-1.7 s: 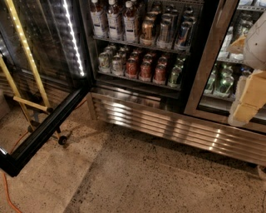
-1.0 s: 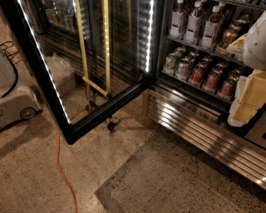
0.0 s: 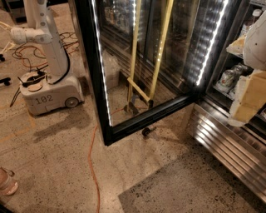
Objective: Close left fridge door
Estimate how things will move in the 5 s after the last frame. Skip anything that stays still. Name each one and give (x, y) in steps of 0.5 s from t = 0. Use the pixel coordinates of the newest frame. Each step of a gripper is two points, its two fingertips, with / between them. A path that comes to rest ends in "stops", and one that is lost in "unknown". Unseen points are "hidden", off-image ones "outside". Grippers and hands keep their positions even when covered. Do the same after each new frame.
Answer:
glass fridge door with metal frame: (150, 59) (165, 62) (170, 63) stops
right gripper: (227, 49)/(234, 124) (227, 49)/(234, 124) (213, 62)/(221, 135) (192, 80)/(201, 151) (171, 98)/(181, 167) (166, 99)/(175, 169) (144, 104)/(155, 173) (117, 110)/(129, 184) (107, 121)/(115, 177) (104, 134)/(106, 162) (95, 144)/(96, 153)
left gripper: (0, 19)/(0, 53) (9, 17)/(16, 52) (12, 17)/(21, 51) stops

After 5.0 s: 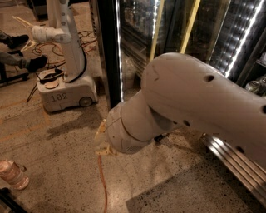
right gripper: (95, 144)/(96, 153) (80, 133)/(82, 145) (69, 129)/(72, 141) (60, 126)/(63, 139) (52, 124)/(54, 136) (35, 109)/(39, 125) (27, 104)/(32, 121) (23, 102)/(28, 118) (19, 92)/(22, 108) (7, 84)/(9, 97) (3, 86)/(3, 97)

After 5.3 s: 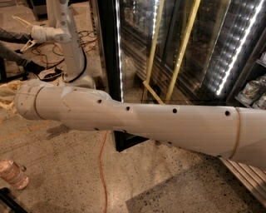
right gripper: (0, 88)/(0, 101) (0, 87)/(0, 100) (7, 83)/(6, 96) (17, 77)/(15, 89) (26, 68)/(23, 78) (29, 66)/(25, 77) (27, 70)/(22, 80) (24, 77)/(17, 85) (25, 78)/(17, 85) (29, 75)/(20, 82) (33, 73)/(24, 79)

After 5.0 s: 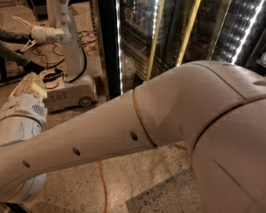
right gripper: (33, 73)/(24, 79) (37, 71)/(28, 76) (41, 69)/(32, 74) (49, 65)/(41, 69) (56, 61)/(49, 64) (57, 61)/(49, 64) (58, 59)/(50, 62) (59, 57)/(52, 59) (59, 56)/(51, 57) (60, 51)/(53, 53) (63, 46)/(57, 47)

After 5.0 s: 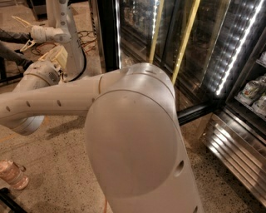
glass fridge door with metal frame: (170, 63) (170, 63) (170, 63) (170, 63) (170, 63) (170, 63) (170, 63) (153, 61) (127, 58) (123, 58) (115, 57)
right gripper: (63, 46)/(57, 47) (64, 45)/(58, 46) (70, 41)/(63, 42) (73, 34)/(66, 35) (76, 29)/(70, 31) (82, 22)/(76, 23) (92, 5)/(86, 7) stops
left gripper: (12, 17)/(21, 51) (12, 17)/(21, 51) (12, 17)/(21, 51) (12, 17)/(21, 51) (13, 16)/(21, 51) (13, 16)/(21, 51) (12, 17)/(21, 51) (0, 19)/(10, 55) outside outside outside

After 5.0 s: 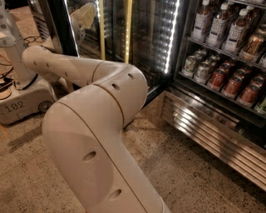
glass fridge door with metal frame: (115, 57) (107, 58) (104, 59) (107, 62) (107, 63) (114, 64) (126, 64) (132, 64) (138, 62) (142, 61) (139, 62)
right gripper: (93, 4)/(87, 6) (94, 4)/(87, 6) (95, 4)/(89, 6) (95, 4)/(89, 6) (94, 3)/(88, 5) (100, 4)/(94, 6) (112, 7)/(106, 9) (113, 8)/(107, 8) (114, 7)/(108, 8) stops

